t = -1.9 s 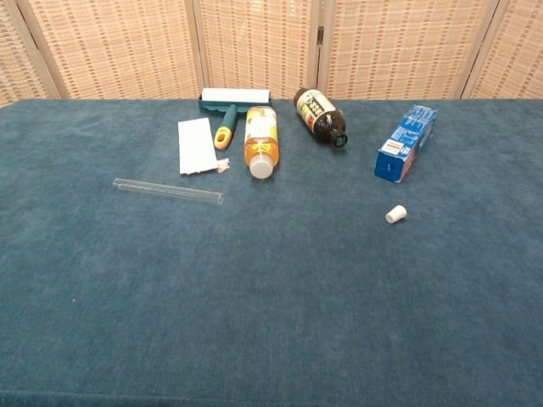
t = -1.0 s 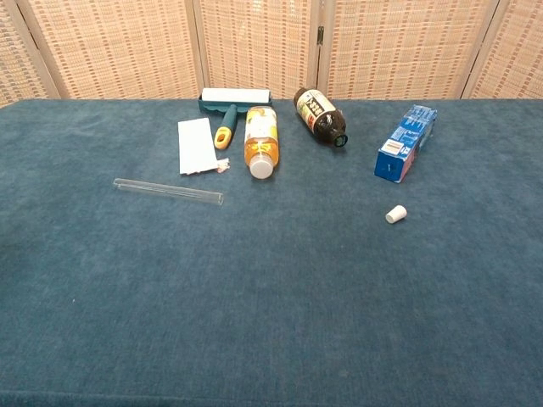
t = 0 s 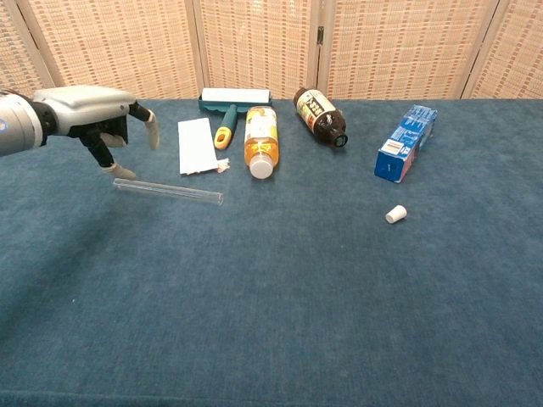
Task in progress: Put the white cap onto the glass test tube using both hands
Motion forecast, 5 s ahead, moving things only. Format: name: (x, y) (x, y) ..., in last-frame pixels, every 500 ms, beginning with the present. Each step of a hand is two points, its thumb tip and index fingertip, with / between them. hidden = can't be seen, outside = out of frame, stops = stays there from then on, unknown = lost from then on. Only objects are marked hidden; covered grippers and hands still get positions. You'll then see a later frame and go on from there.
glass test tube: (168, 191) (168, 191) (168, 191) (167, 192) (164, 192) (162, 191) (154, 184) (125, 163) (106, 153) (102, 157) (105, 163)
left robot hand: (134, 177)/(154, 148) (163, 185)/(174, 169) (179, 191)/(187, 179) (182, 198)/(188, 188) (179, 199)/(183, 189) (176, 199)/(180, 189) (168, 190)/(171, 180) (133, 165)/(138, 153) (112, 154)/(117, 141) (107, 159)/(113, 146) (110, 165)/(116, 151)
right robot hand: outside outside outside outside outside outside outside outside (513, 131)/(446, 140) (486, 158)/(432, 169) (460, 189)/(419, 201)

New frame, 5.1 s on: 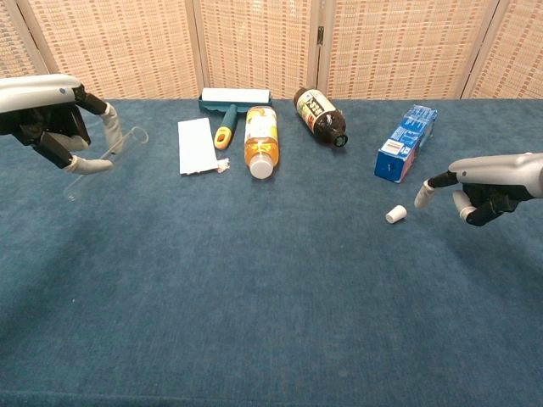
glass test tube: (106, 164) (108, 167) (108, 170) (101, 170) (103, 175) (106, 176) (106, 181) (106, 185) stops
white cap: (396, 215) (396, 215) (381, 218) (383, 218) (383, 218) (383, 218) (383, 218) (383, 218) (383, 218) (382, 217) (381, 212)
left robot hand: (111, 165)/(116, 152) (112, 170)/(119, 156) (112, 173)/(118, 159) (106, 174)/(112, 160) (109, 177)/(114, 164) (110, 179)/(116, 165) (110, 184)/(116, 171) (110, 187)/(116, 174) stops
right robot hand: (457, 193)/(417, 205) (443, 197)/(406, 210) (428, 194)/(387, 209) (449, 153)/(404, 159) (444, 213)/(394, 145) (426, 218)/(396, 182) (410, 220)/(391, 199) (395, 221)/(382, 207) (390, 218)/(380, 209) (387, 218)/(378, 209) (385, 213)/(377, 205)

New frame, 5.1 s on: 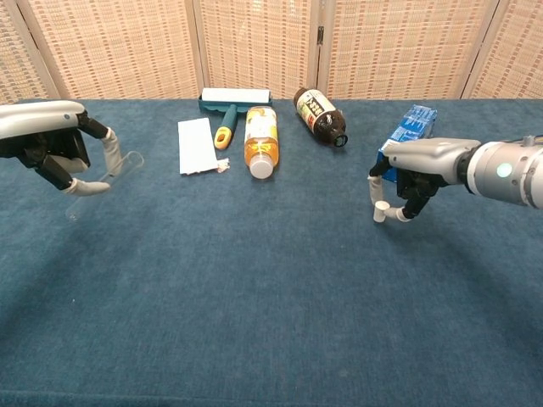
glass test tube: (104, 186) (143, 164) (192, 148) (218, 143) (218, 141) (220, 139) (222, 140) (220, 143) (210, 145) (199, 150) (171, 172)
white cap: (381, 211) (354, 108) (307, 34) (269, 39) (267, 52) (265, 60) (259, 66) (253, 77) (250, 87) (243, 101) (227, 165)
left robot hand: (109, 187)/(115, 175) (145, 162)/(151, 150) (195, 143)/(198, 132) (225, 135)/(226, 125) (225, 133)/(226, 124) (225, 131)/(226, 122) (228, 132)/(228, 123) (227, 133)/(228, 123) (218, 136)/(221, 125) (210, 143)/(213, 132) (185, 175)/(190, 165)
right robot hand: (385, 212)/(377, 204) (361, 109)/(351, 99) (317, 35)/(305, 23) (279, 41)/(268, 27) (276, 53)/(266, 39) (274, 61)/(264, 47) (268, 67)/(259, 54) (263, 77)/(252, 64) (264, 91)/(249, 66) (277, 120)/(236, 34) (365, 78)/(344, 0)

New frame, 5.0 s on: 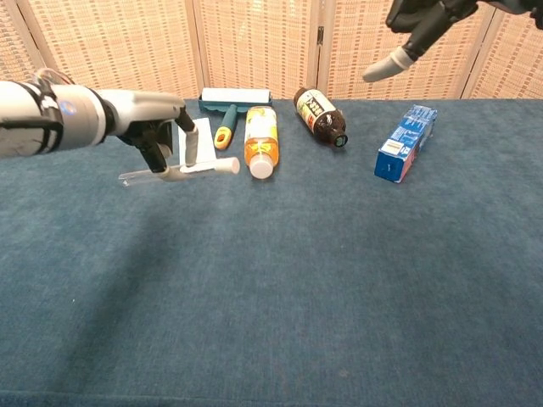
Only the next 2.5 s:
glass test tube: (171, 172) (183, 195) (190, 209) stops
white cap: (227, 165) (242, 202) (250, 224) stops
left robot hand: (185, 175)/(190, 165) (200, 202)/(205, 191) (201, 218)/(209, 205) (171, 180)/(188, 159) outside outside
right robot hand: (365, 78)/(344, 0) (414, 79)/(386, 0) (428, 78)/(399, 0) (496, 87)/(459, 3) outside outside

